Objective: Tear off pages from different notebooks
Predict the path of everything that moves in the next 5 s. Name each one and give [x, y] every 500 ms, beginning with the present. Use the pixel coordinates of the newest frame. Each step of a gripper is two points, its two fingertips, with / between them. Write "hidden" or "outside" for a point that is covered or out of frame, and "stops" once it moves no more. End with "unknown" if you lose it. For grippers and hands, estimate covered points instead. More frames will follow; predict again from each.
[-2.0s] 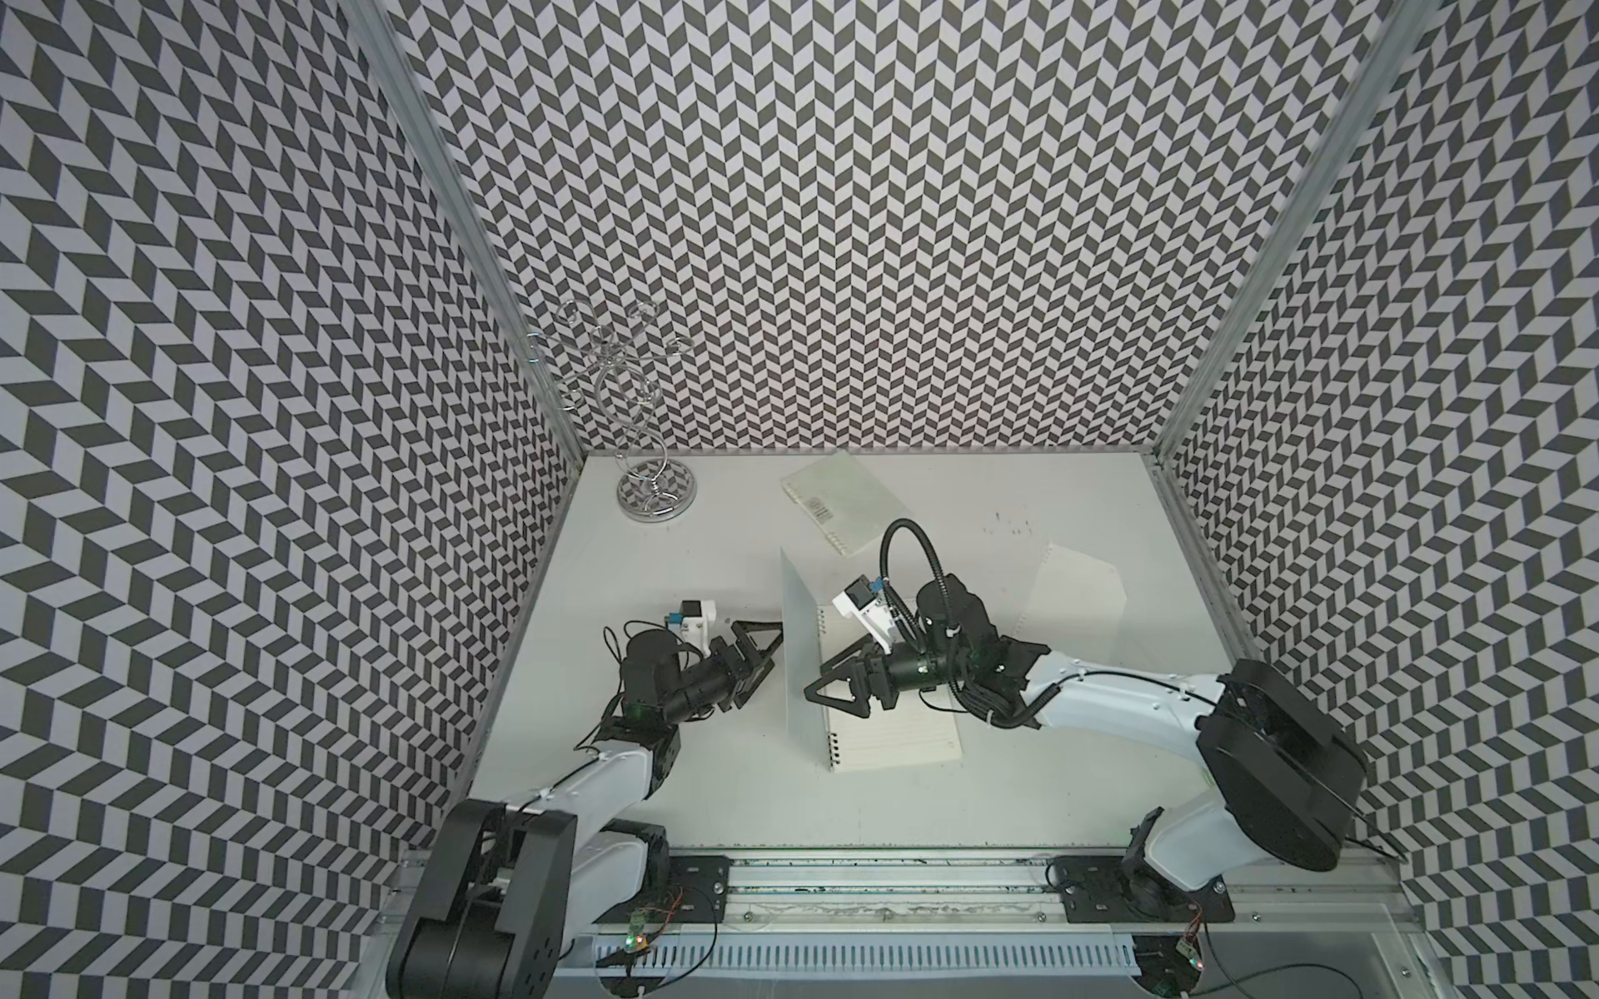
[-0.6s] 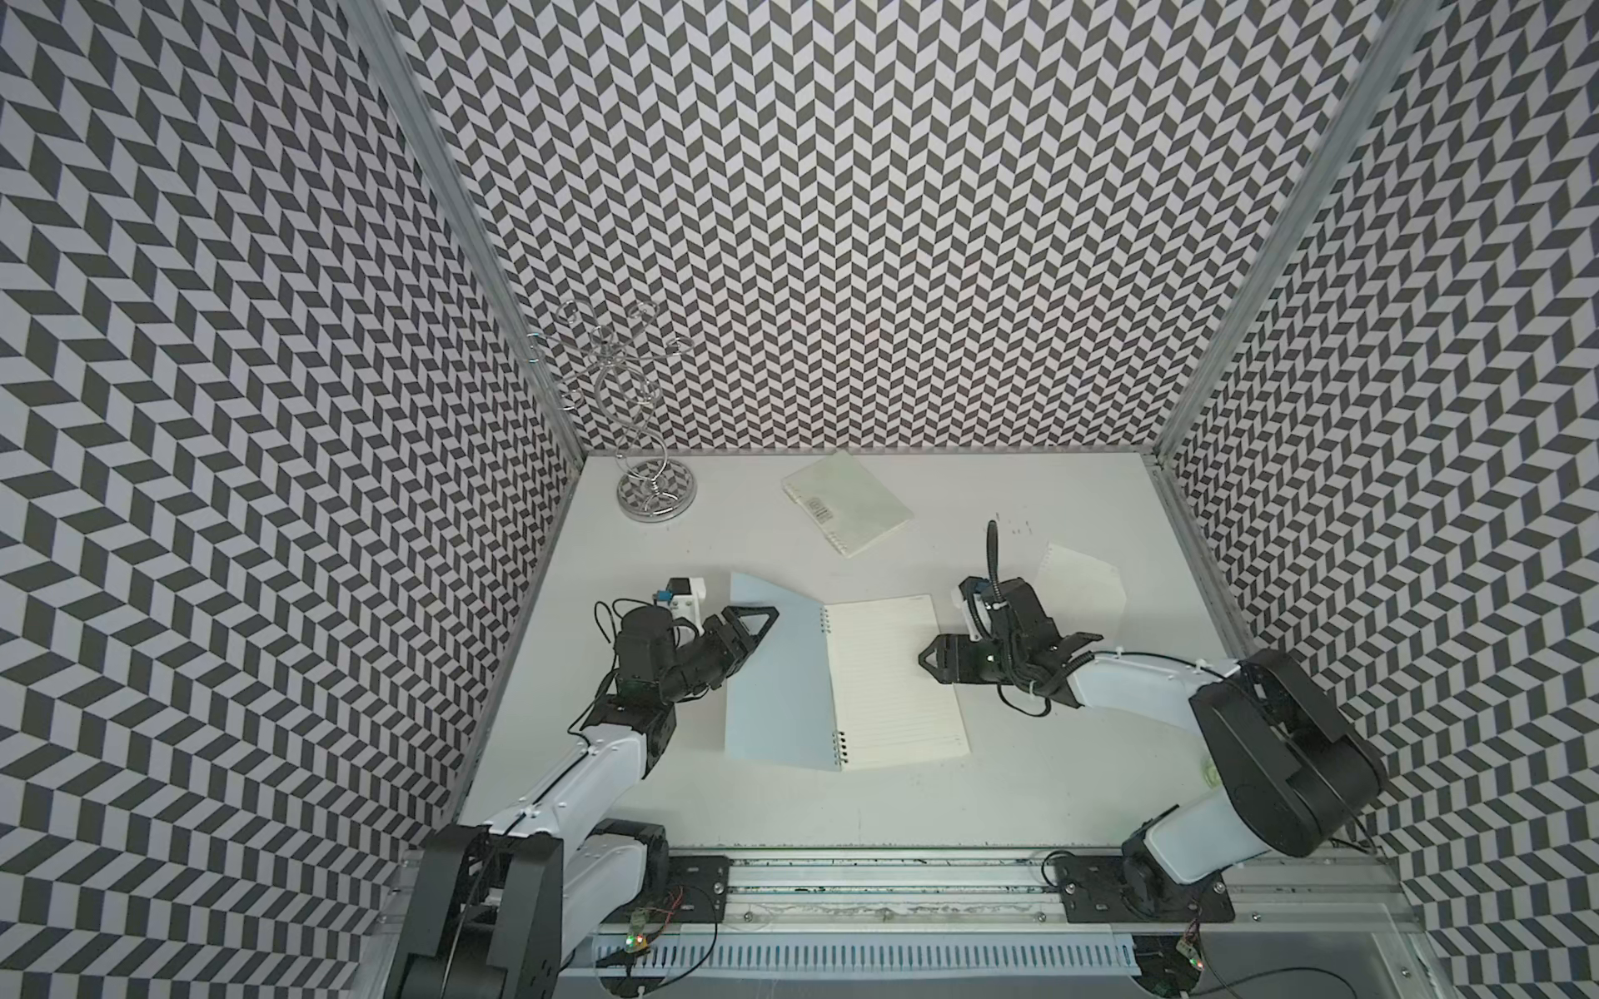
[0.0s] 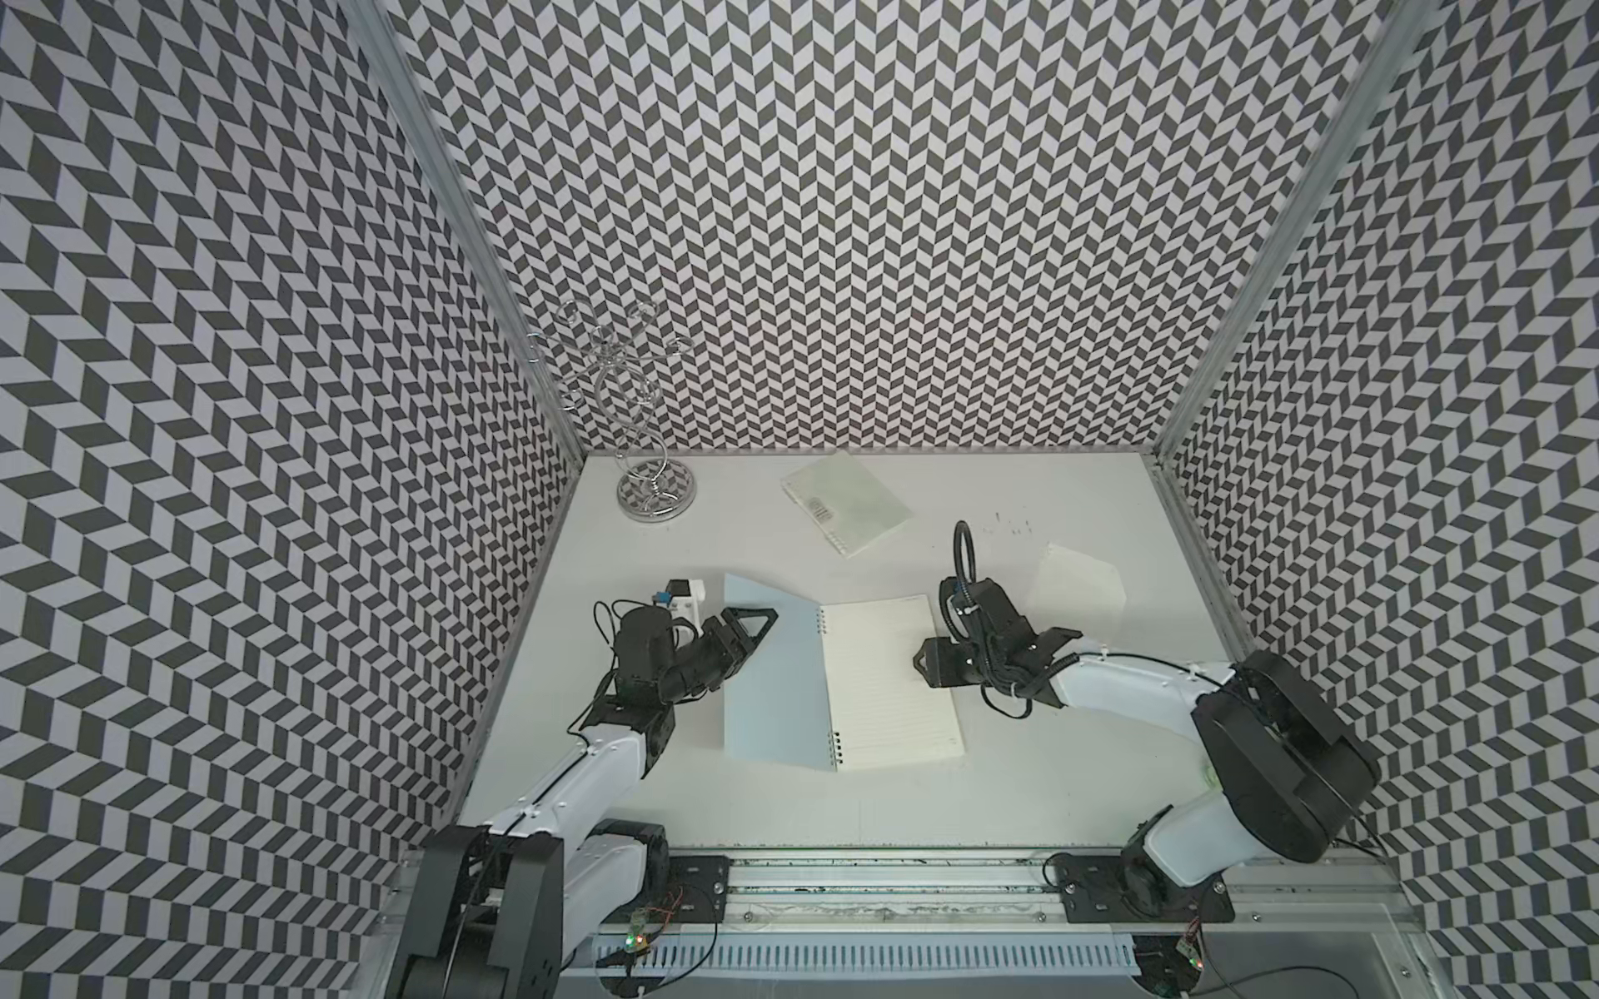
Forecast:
cream notebook page: [892, 679] [894, 676] [894, 674] [898, 671] [895, 668] [875, 665] [863, 663] [867, 664] [874, 668] stops
left gripper: [777, 612]/[757, 642] [779, 614]/[759, 642] [780, 616]/[760, 643] [780, 624]/[760, 649] [761, 607]/[747, 633] [781, 578]/[766, 607] [823, 570]/[804, 600] [854, 580]/[834, 608] [882, 595]/[862, 618] [894, 607]/[878, 625] [890, 615]/[877, 630]
right gripper: [912, 662]/[924, 644] [908, 669]/[908, 643] [904, 672]/[899, 642] [900, 657]/[910, 635] [901, 654]/[918, 637] [874, 661]/[889, 644] [859, 669]/[874, 653] [866, 673]/[881, 658] [872, 676]/[887, 661] stops

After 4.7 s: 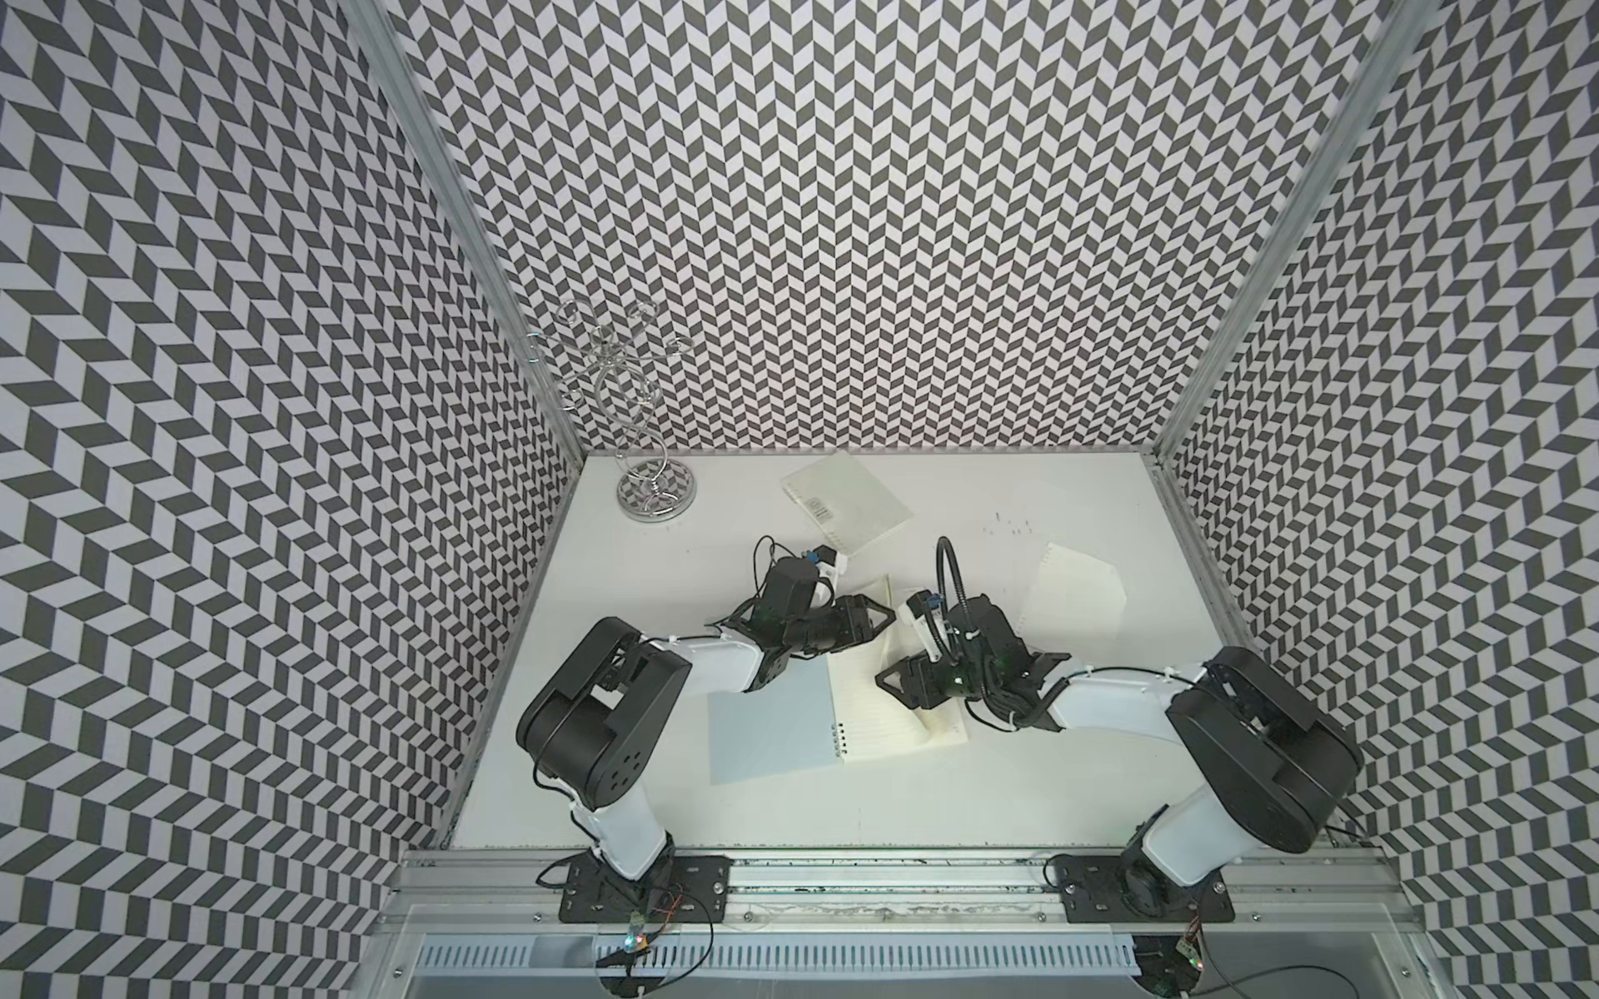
right gripper: [874, 679]/[890, 664] [887, 682]/[902, 669] [904, 679]/[919, 664] [919, 654]/[939, 642] [904, 662]/[921, 650] [888, 664]/[905, 651] [884, 664]/[902, 652] [887, 667]/[902, 654] [890, 667]/[904, 652] [884, 657]/[902, 642] [900, 649]/[917, 636]

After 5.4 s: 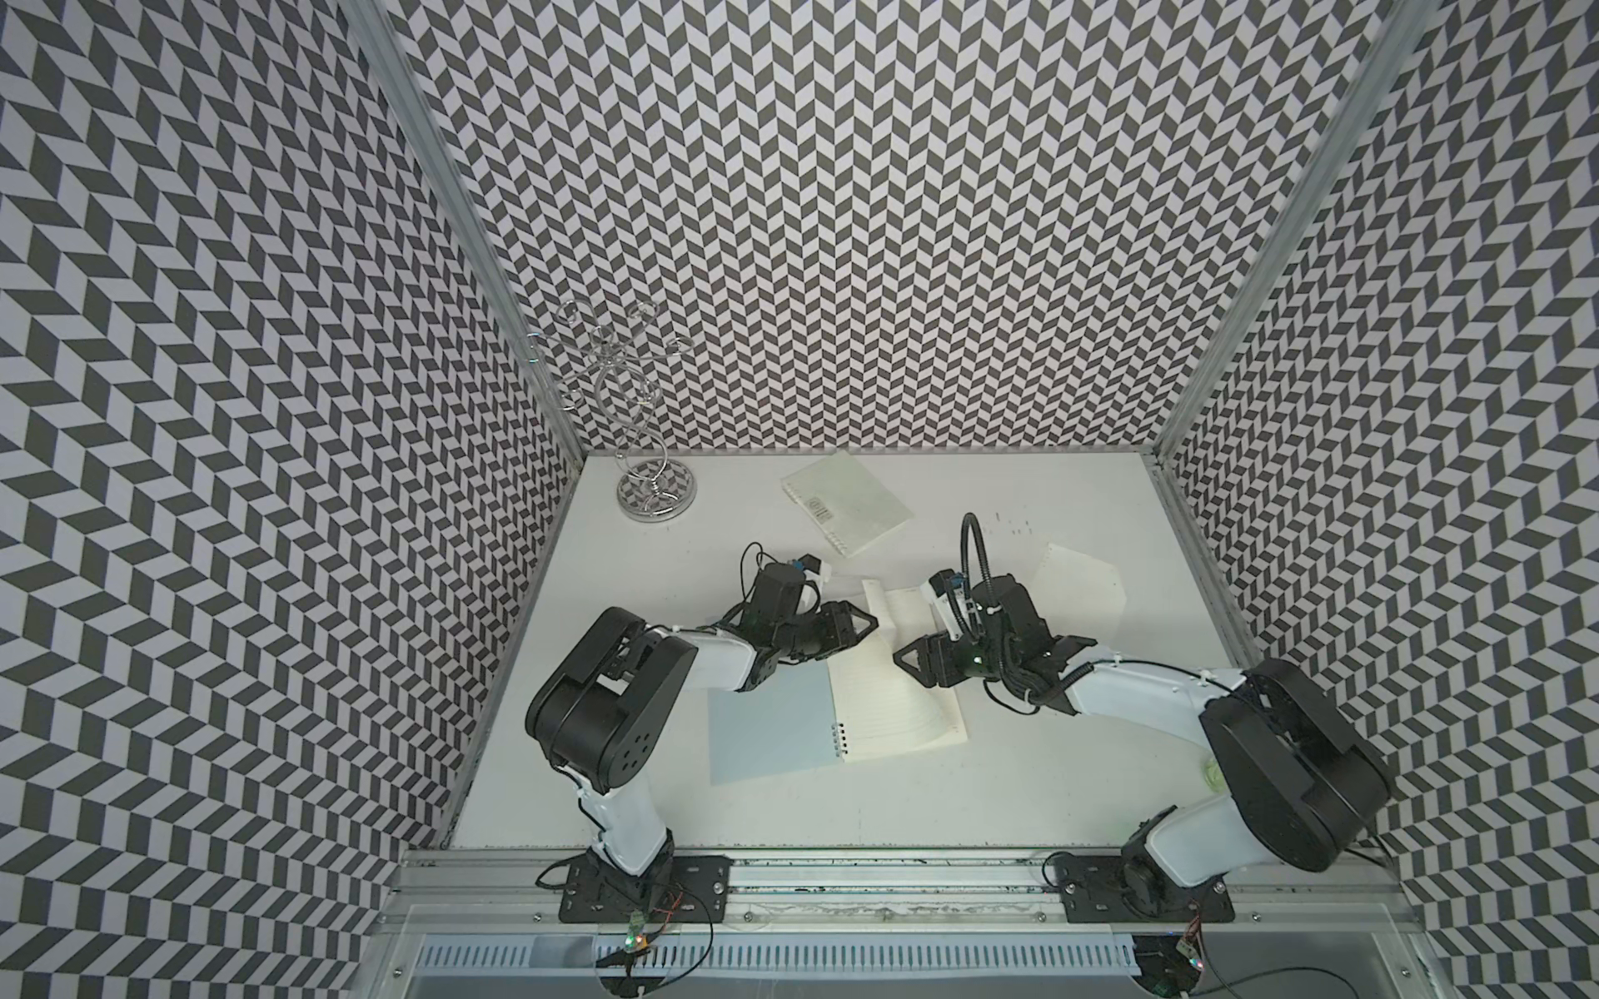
spiral notebook with blue inner cover: [835, 679] [835, 679] [835, 679] [835, 679] [835, 679] [835, 679] [835, 679] [835, 679] [843, 667] [858, 649] [859, 649]
cream notebook page: [890, 667] [890, 667] [890, 667] [890, 667] [891, 667] [892, 667] [890, 660] [888, 656] [890, 643] [897, 627] [899, 627]
left gripper: [879, 617]/[867, 634] [882, 617]/[867, 637] [884, 607]/[864, 632] [881, 608]/[864, 629] [878, 609]/[863, 627] [874, 609]/[862, 624] [872, 596]/[858, 618] [794, 586]/[782, 611] [739, 594]/[725, 623] [741, 618]/[721, 654] [789, 663]/[769, 711]
right gripper: [892, 657]/[907, 644] [892, 657]/[907, 644] [887, 662]/[904, 647] [892, 657]/[909, 643] [897, 652]/[913, 639] [902, 647]/[917, 634] [869, 649]/[886, 634] [870, 632]/[883, 618] [870, 603]/[882, 591] [865, 578]/[880, 566] [865, 579]/[880, 566]

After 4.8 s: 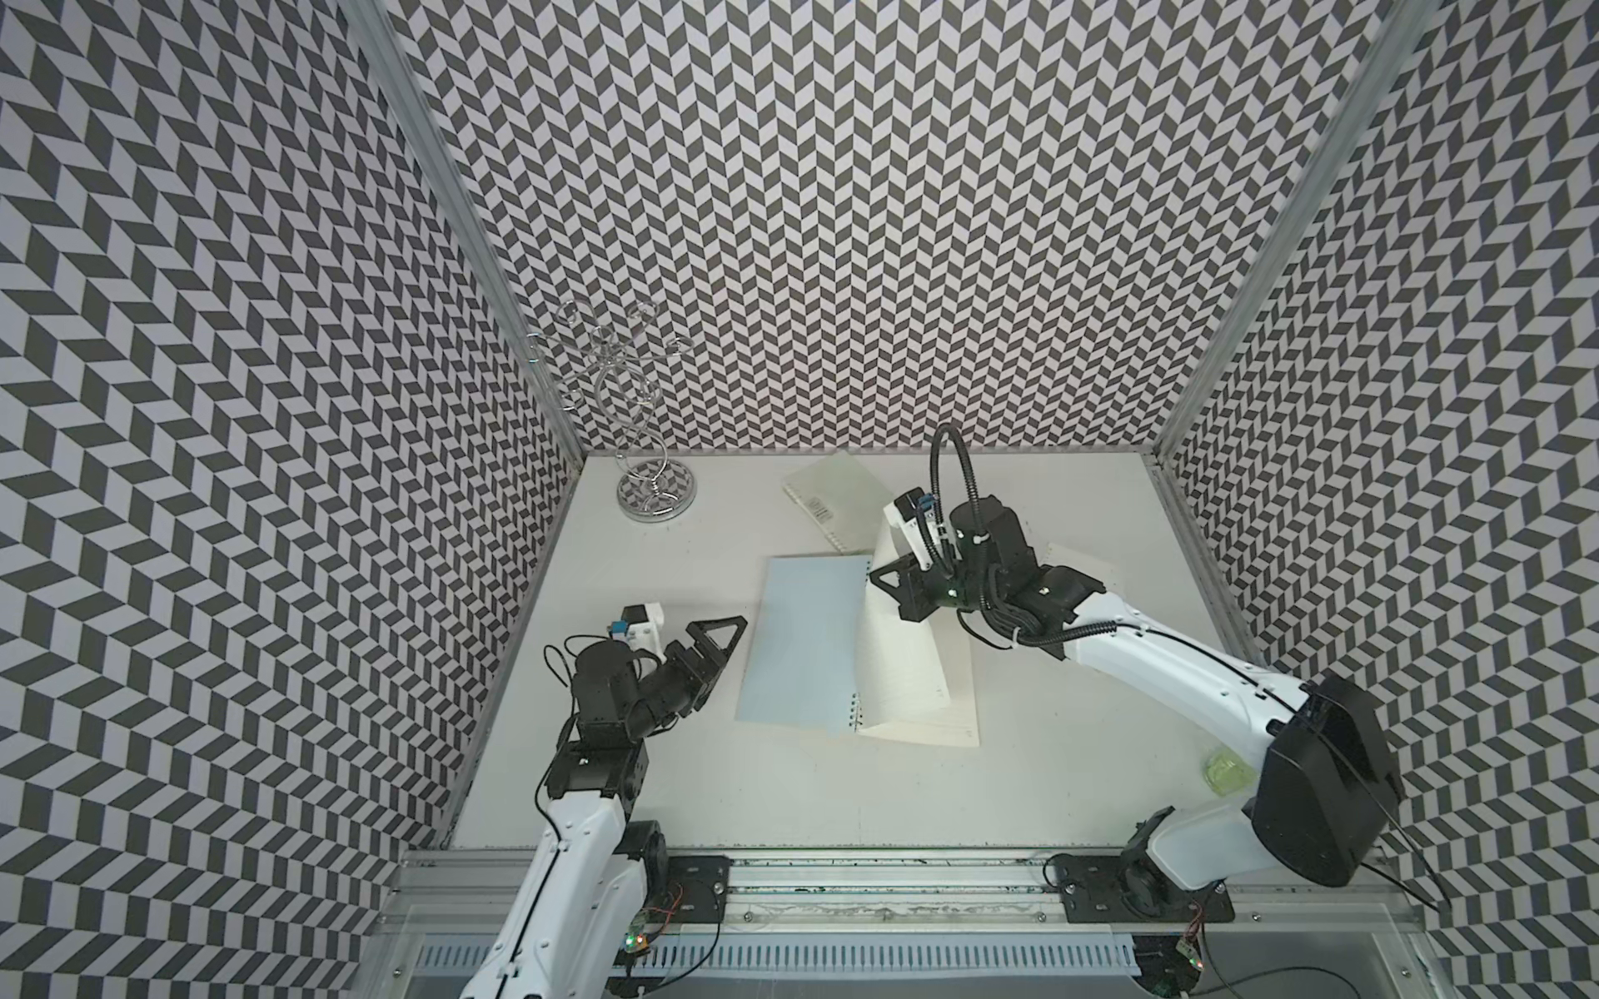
cream notebook page: [902, 627] [897, 627] [896, 626] [891, 631] [884, 649] [882, 658] [889, 655] [892, 647] [861, 638] [838, 656] [836, 683]
left gripper: [747, 619]/[722, 664] [820, 685]/[803, 736] [832, 682]/[813, 733] [816, 659]/[795, 706] [796, 622]/[771, 660] [784, 599]/[757, 630] [783, 599]/[759, 624] [781, 598]/[760, 619] [768, 594]/[752, 618] [754, 605]/[744, 628] [746, 615]/[739, 637]
right gripper: [867, 577]/[882, 564] [864, 579]/[879, 567] [864, 579]/[879, 567] [868, 583]/[883, 571] [878, 593]/[892, 581] [888, 597]/[901, 585] [897, 591]/[910, 581] [901, 584]/[914, 573] [849, 590]/[861, 578] [812, 643]/[821, 632] [810, 690]/[818, 679]

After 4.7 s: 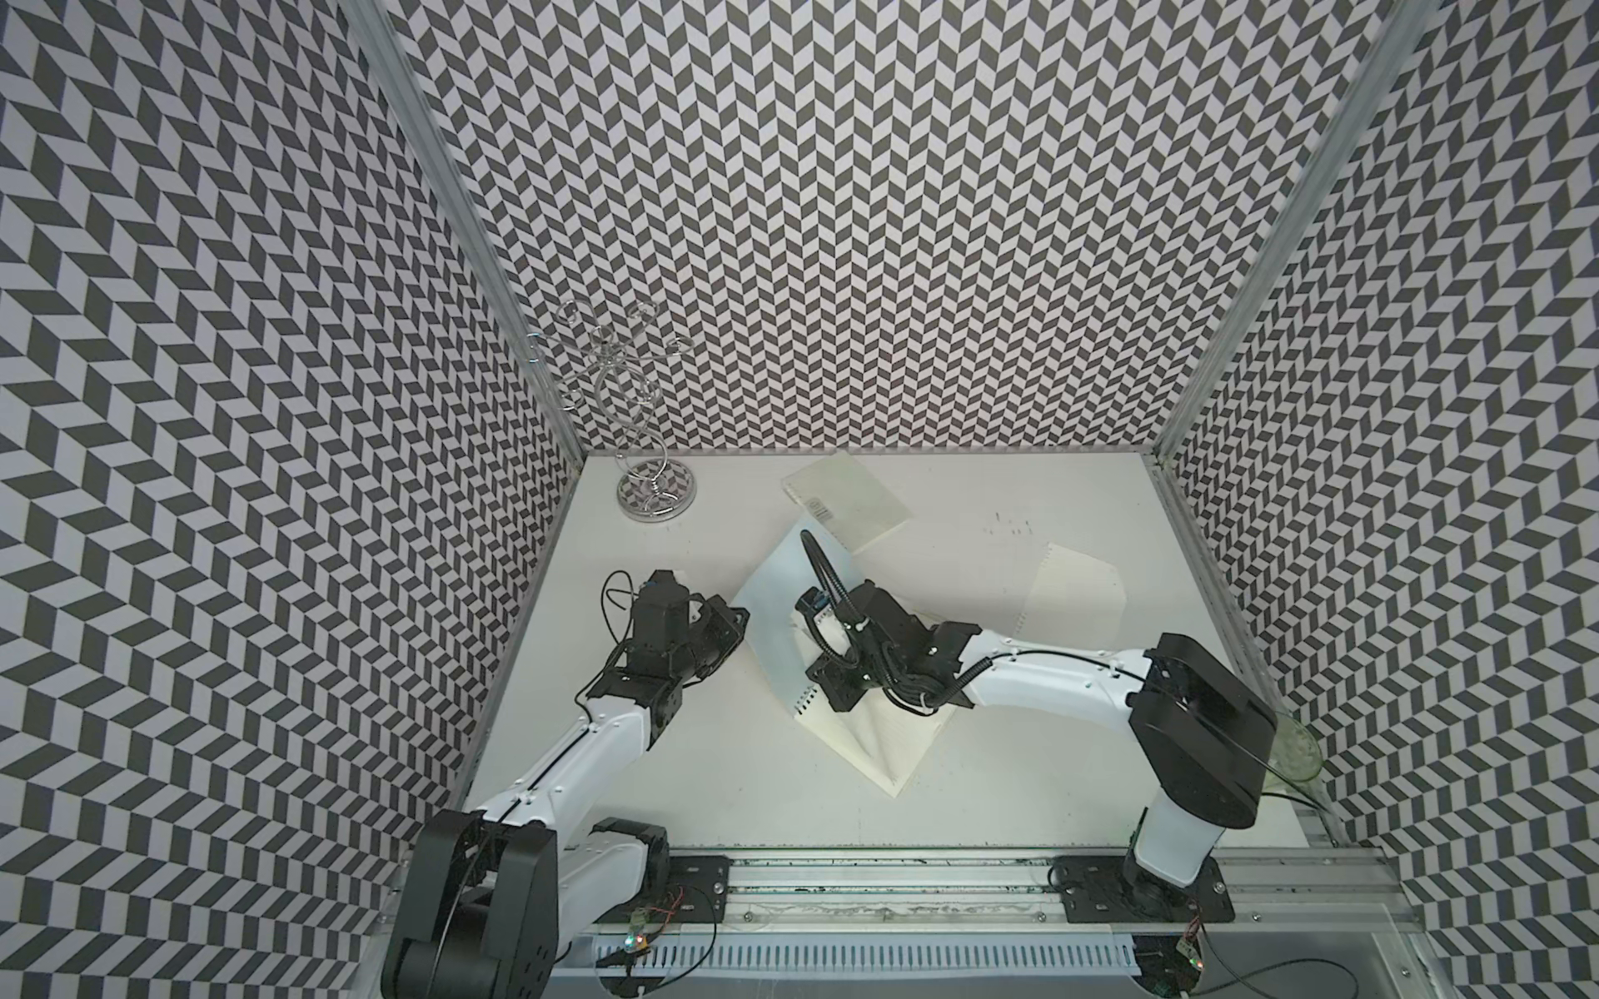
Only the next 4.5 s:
spiral notebook with blue inner cover: [852, 649] [854, 637] [840, 626] [803, 619] [766, 611] [751, 608] [768, 611] [785, 613] stops
cream notebook page: [835, 667] [838, 693] [859, 686] [909, 629] [959, 571] [993, 542] [1001, 556] [1009, 569] [1033, 568] [1062, 559]
left gripper: [750, 612]/[742, 634] [743, 617]/[737, 639] [730, 619]/[725, 641] [707, 618]/[700, 638] [684, 617]/[675, 636] [682, 602]/[675, 623] [713, 566]/[712, 596] [744, 529]/[749, 568] [717, 544]/[733, 588] [665, 584]/[692, 629]
right gripper: [807, 672]/[815, 662] [812, 701]/[821, 690] [839, 693]/[849, 679] [901, 627]/[910, 610] [962, 561]/[970, 541] [1009, 527]/[1017, 502] [1034, 538]/[1042, 509] [1059, 550]/[1067, 517] [1059, 593]/[1064, 552] [1044, 644]/[1047, 594]

